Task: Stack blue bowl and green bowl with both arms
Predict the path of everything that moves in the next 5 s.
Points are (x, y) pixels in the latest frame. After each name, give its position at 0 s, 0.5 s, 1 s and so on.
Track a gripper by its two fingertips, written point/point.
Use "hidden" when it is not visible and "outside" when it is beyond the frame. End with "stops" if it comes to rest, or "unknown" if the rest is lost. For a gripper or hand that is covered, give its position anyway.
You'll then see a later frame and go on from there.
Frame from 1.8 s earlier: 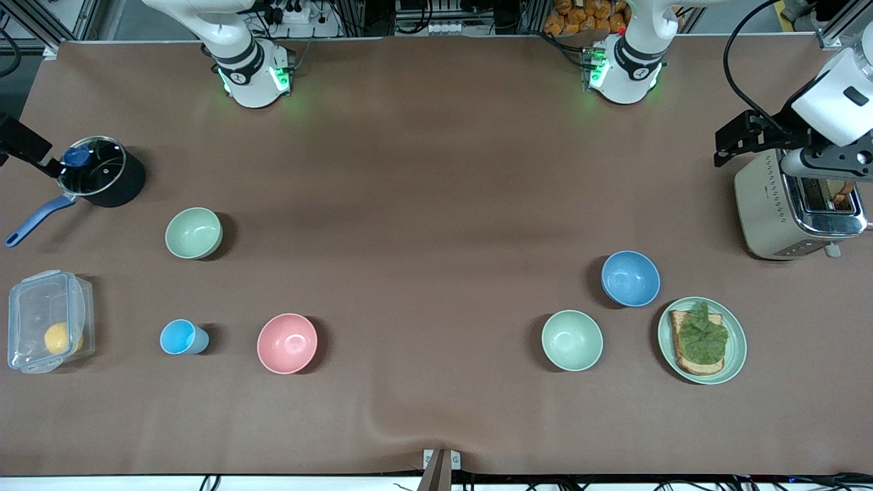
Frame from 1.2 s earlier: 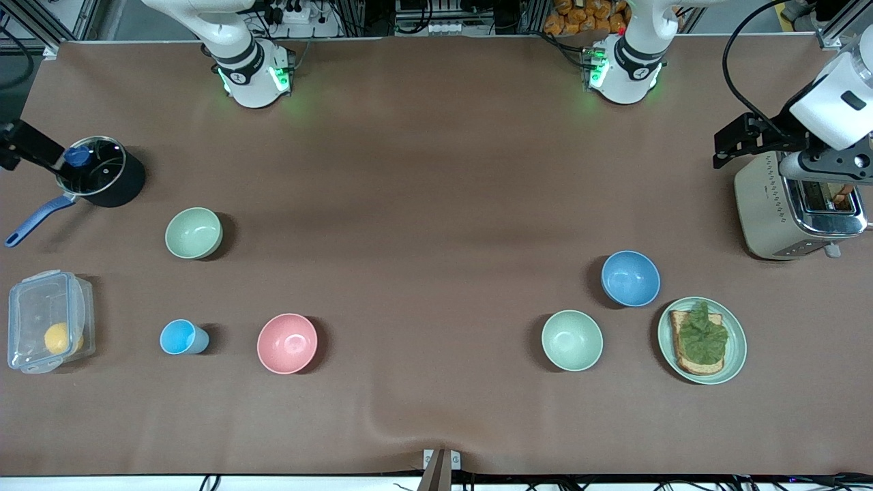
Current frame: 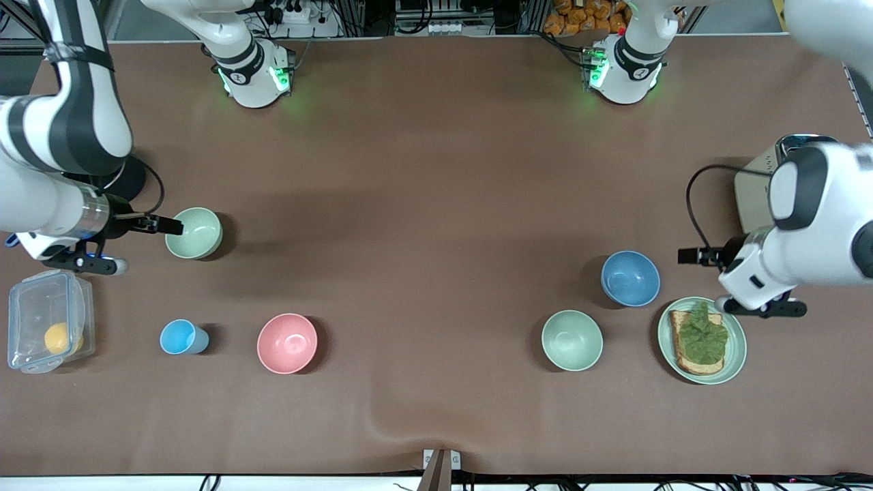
green bowl: (194, 233) (194, 233) (194, 233) (194, 233) (194, 233) (197, 227) (221, 224) (288, 223) (348, 219) (374, 218) (400, 217)
blue bowl: (630, 278) (630, 278) (630, 278) (630, 278) (630, 278) (629, 280) (628, 284) (623, 290) (617, 293) stops
robot's left gripper: (682, 259)/(727, 261) (657, 285)/(697, 286) (642, 284)/(679, 285) (638, 280)/(674, 281) (639, 279)/(666, 281) (651, 281)/(653, 281) (654, 284)/(656, 284) (648, 289)/(650, 289) (639, 290)/(640, 290) stops
robot's right gripper: (137, 224)/(179, 229) (132, 226)/(170, 229) (149, 227)/(183, 229) (146, 231)/(174, 233) (165, 234)/(174, 234) (175, 227)/(177, 227) (189, 223)/(190, 223) (263, 216)/(264, 217) (337, 205)/(338, 205) (377, 209)/(378, 209) (387, 208)/(388, 208)

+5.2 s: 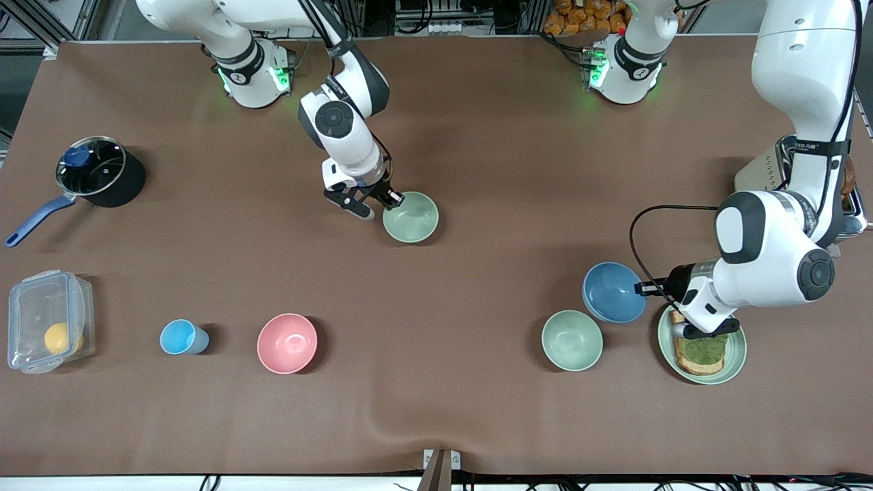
blue bowl: (614, 292) (612, 292) (591, 291) (515, 256) (454, 231) (422, 222) (412, 217) stops
robot's left gripper: (636, 289)/(638, 289) (635, 289)/(637, 289) (611, 285)/(613, 285) (539, 254)/(541, 253) (477, 217)/(479, 217) (444, 213)/(446, 212) (438, 209)/(440, 208) (436, 207)/(438, 206) (434, 204)/(436, 203) (427, 207)/(439, 204) (414, 214)/(449, 204)
robot's right gripper: (388, 206)/(390, 207) (376, 199)/(394, 211) (351, 198)/(374, 224) (340, 207)/(353, 238) (357, 212)/(365, 244) (371, 212)/(377, 244) stops

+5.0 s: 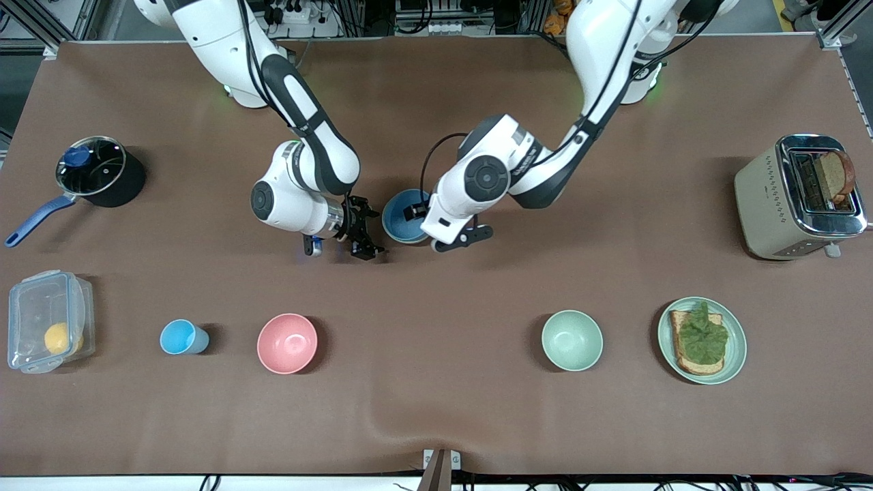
robot's left gripper: (414, 214)/(449, 204) (490, 247)/(528, 233) (563, 261)/(606, 248) (621, 252)/(667, 242) (651, 233)/(695, 223) (682, 208)/(732, 200) (684, 197)/(737, 192) (725, 173)/(783, 169) (731, 172)/(788, 168) (741, 176)/(798, 174) (738, 180)/(795, 178)
robot's right gripper: (377, 216)/(381, 248) (370, 217)/(377, 249) (324, 206)/(339, 240) (293, 204)/(312, 238) (213, 213)/(240, 241) (144, 211)/(180, 232) (110, 175)/(154, 192) (100, 168)/(146, 184) (98, 162)/(145, 178) (104, 160)/(151, 175) (104, 161)/(151, 176)

